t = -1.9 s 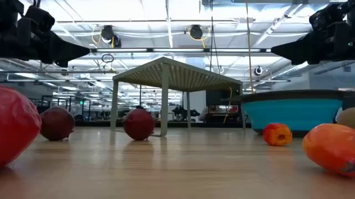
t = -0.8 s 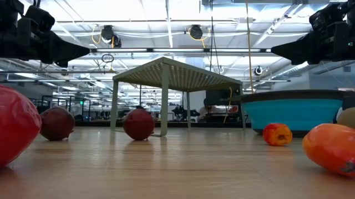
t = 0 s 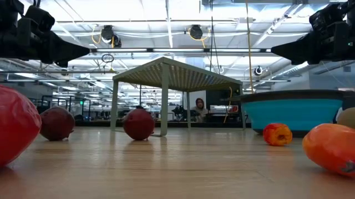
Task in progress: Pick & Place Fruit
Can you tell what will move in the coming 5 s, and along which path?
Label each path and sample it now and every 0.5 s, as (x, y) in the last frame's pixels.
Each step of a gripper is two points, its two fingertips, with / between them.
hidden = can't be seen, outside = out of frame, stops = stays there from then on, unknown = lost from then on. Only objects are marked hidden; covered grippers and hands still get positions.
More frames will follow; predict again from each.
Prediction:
robot's left gripper: (89, 52)/(88, 52) (80, 6)/(80, 6) outside outside outside outside (91, 4)/(91, 3) (92, 4)/(91, 4) (92, 4)/(91, 4) (93, 7)/(92, 6) (95, 13)/(95, 10)
robot's right gripper: (272, 51)/(272, 51) (275, 22)/(275, 23) (272, 9)/(271, 9) (275, 1)/(275, 1) (275, 0)/(275, 1) (260, 27)/(260, 27) (280, 64)/(280, 64) (298, 73)/(297, 73) (308, 86)/(307, 85) (305, 106)/(306, 103) (305, 112)/(308, 111)

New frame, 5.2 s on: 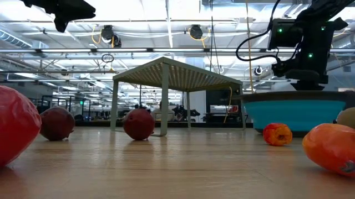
blue collapsible colander: (295, 113) (297, 106) (288, 42) (261, 8) (252, 4) (227, 8) (201, 12) (181, 25) (175, 40) (170, 40) (166, 42)
robot's right gripper: (300, 111)/(301, 111) (295, 87)/(295, 88) (283, 47)/(283, 48) (248, 16)/(248, 17) (237, 1)/(236, 2) (217, 16)/(217, 17) (205, 18)/(206, 18) (197, 37)/(197, 37) (194, 49)/(194, 50) (192, 48)/(192, 48) (189, 50)/(190, 50)

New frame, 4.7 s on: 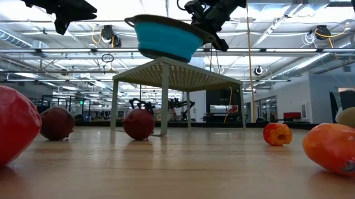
blue collapsible colander: (169, 38) (165, 44) (165, 43) (164, 44) stops
robot's left gripper: (98, 17)/(98, 12) (98, 17)/(98, 12) (98, 17)/(98, 12) (98, 17)/(98, 12) (98, 17)/(98, 12) (98, 17)/(98, 12) (98, 17)/(98, 12) (98, 17)/(98, 12) (98, 17)/(98, 12) (103, 16)/(102, 11) outside
robot's right gripper: (191, 47)/(191, 48) (187, 54)/(187, 54) (187, 53)/(187, 54) (184, 51)/(187, 55) (185, 53)/(189, 58) (186, 53)/(191, 58) (202, 34)/(206, 38) (224, 20)/(224, 20) outside (239, 22)/(239, 23) (249, 39)/(249, 39)

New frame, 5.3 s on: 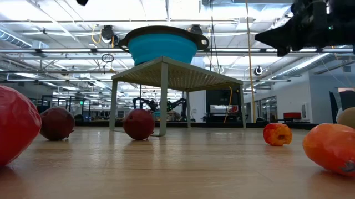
robot's left gripper: outside outside outside outside outside outside outside outside (38, 3)/outside (28, 65)/outside (21, 67)/outside
robot's right gripper: (256, 37)/(256, 37) (269, 37)/(269, 37) (279, 39)/(279, 39) stops

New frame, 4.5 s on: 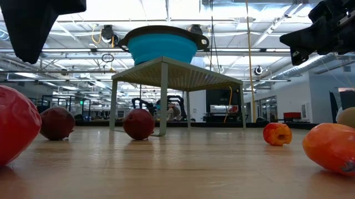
large red mango: (4, 126) (4, 126) (4, 126) (2, 125) (0, 123) (0, 123) (0, 123) (2, 117) (11, 79) (42, 22) (83, 2)
robot's left gripper: (28, 65)/outside (21, 67)/outside (5, 90)/outside (10, 109)/outside (19, 113)/outside (9, 141)/outside outside outside outside (43, 56)/outside (104, 16)/outside

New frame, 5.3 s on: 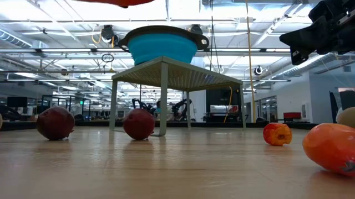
large red mango: (116, 0) (142, 0) (150, 0) (145, 1) (160, 0) hidden hidden hidden hidden hidden hidden
robot's left gripper: (128, 2)/outside (125, 0)/outside outside (142, 15)/outside (164, 17)/outside outside outside outside outside outside outside

